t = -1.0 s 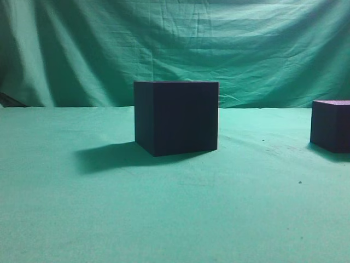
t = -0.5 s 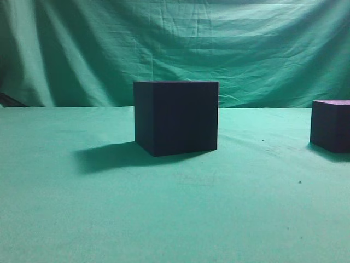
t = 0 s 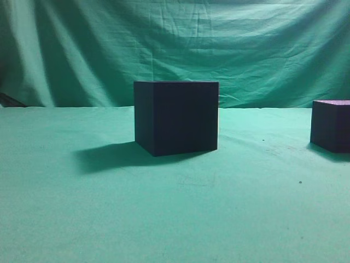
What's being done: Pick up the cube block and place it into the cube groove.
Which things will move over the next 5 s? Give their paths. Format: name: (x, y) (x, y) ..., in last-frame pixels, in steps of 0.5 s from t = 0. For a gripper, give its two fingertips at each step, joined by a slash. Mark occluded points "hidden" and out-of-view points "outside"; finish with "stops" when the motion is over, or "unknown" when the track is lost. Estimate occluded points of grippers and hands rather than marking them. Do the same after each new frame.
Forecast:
small purple cube: (339, 126) (339, 126) (339, 126) (339, 126) (339, 126) (338, 125) (299, 75) (218, 56) (178, 55) (177, 55) (177, 65)
robot gripper: outside outside outside outside (329, 84)/(349, 85) (325, 108)/(349, 106) (280, 67)/(320, 65) (197, 47)/(240, 46) (157, 45)/(199, 43) (156, 45)/(199, 44) (155, 55)/(200, 54)

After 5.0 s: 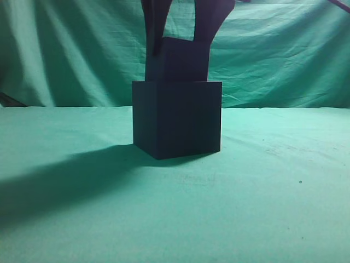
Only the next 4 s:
small purple cube: (177, 65) (178, 81) hidden hidden hidden hidden hidden hidden hidden
robot gripper: (155, 55)/(200, 54) (155, 72)/(200, 69) (143, 34)/(203, 41) outside outside outside outside outside outside

